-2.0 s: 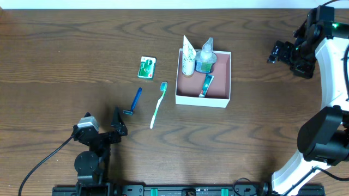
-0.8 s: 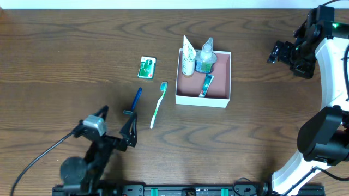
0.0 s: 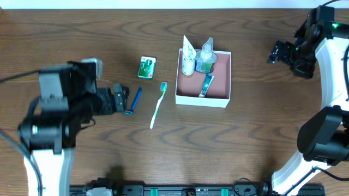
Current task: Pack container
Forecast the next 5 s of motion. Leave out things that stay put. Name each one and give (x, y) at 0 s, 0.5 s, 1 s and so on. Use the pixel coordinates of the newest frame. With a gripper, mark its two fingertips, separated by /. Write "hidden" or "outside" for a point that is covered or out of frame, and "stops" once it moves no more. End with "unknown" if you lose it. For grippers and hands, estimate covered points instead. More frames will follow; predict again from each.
robot's left gripper: (97, 93)/(127, 91) (107, 84)/(134, 81) (113, 70)/(139, 68) (120, 64)/(145, 63) (124, 64)/(148, 65) (131, 61)/(154, 64) (131, 63)/(154, 66) (132, 67)/(154, 70) (136, 67)/(158, 71) (136, 67)/(158, 71) (133, 68)/(156, 70)

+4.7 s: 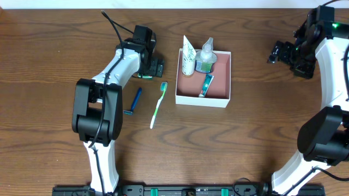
green and white soap box: (147, 68) (147, 68) (147, 68) (147, 68) (147, 68) (147, 68) (147, 68) (151, 66) (171, 60) (191, 55) (213, 63)
robot's left gripper: (136, 68)/(158, 71) (132, 68)/(154, 71) (132, 70)/(154, 72) (132, 71)/(154, 74) (132, 69)/(154, 72) (135, 67)/(153, 69) (139, 67)/(153, 69) (140, 68)/(151, 69) (133, 46)/(146, 48) (165, 44)/(180, 50) (209, 62)/(222, 69)

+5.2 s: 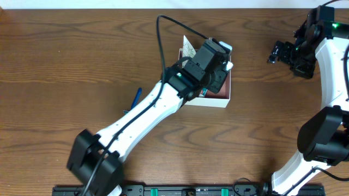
green and white soap box: (221, 70) (219, 77) (217, 88) stops
teal toothpaste tube: (206, 85) (206, 85) hidden (197, 85) stops
robot's left gripper: (212, 68)/(224, 75) (209, 72)/(223, 79) (210, 71)/(224, 78) (179, 65)/(201, 77) (120, 82)/(145, 86) (111, 87)/(134, 91) (122, 90)/(142, 94) (120, 101)/(139, 104) (123, 102)/(141, 105) (129, 101)/(139, 103) (134, 100)/(135, 100)

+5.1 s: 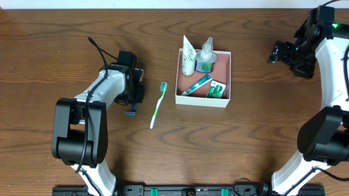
blue razor: (134, 102) (164, 88) (195, 75) (199, 80) (203, 84) stops
robot's left gripper: (134, 100)/(135, 100) (145, 69)/(146, 69) (200, 71)/(200, 72) (204, 76)/(207, 78) (200, 73)/(211, 79) (164, 70)/(188, 83) (127, 92)/(155, 98) (132, 105)/(156, 112) (138, 105)/(161, 113) (142, 110)/(164, 116) (149, 109)/(160, 112)

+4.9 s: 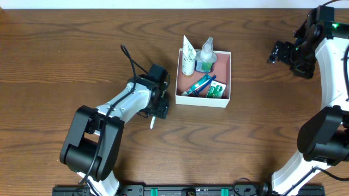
green and white toothbrush: (158, 105) (156, 99) (164, 80) (192, 67) (211, 72) (207, 83) stops
robot's left gripper: (146, 109)/(162, 113) (154, 109)/(155, 109) (151, 78)/(152, 78) (196, 72)/(196, 73) (208, 75)/(210, 77) (199, 69)/(212, 85) (147, 84)/(176, 104) (85, 120)/(123, 135) (75, 130)/(113, 145) (69, 132)/(108, 143) (57, 140)/(97, 140)

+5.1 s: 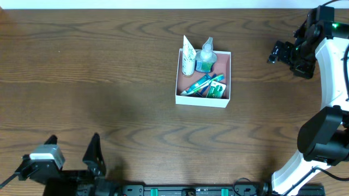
robot's left gripper: (57, 134)/(96, 133) (79, 115)/(112, 111) (76, 109)/(108, 104) (84, 106)/(114, 102) (89, 112)/(117, 108) (85, 114)/(113, 108) stops
robot's right gripper: (268, 61)/(293, 72) (268, 61)/(293, 72) (268, 61)/(293, 72) (268, 61)/(293, 72) (268, 61)/(293, 72) (268, 61)/(293, 72) (268, 61)/(293, 72) (268, 61)/(293, 72) (271, 51)/(300, 62) (281, 60)/(317, 67) (278, 100)/(313, 104)

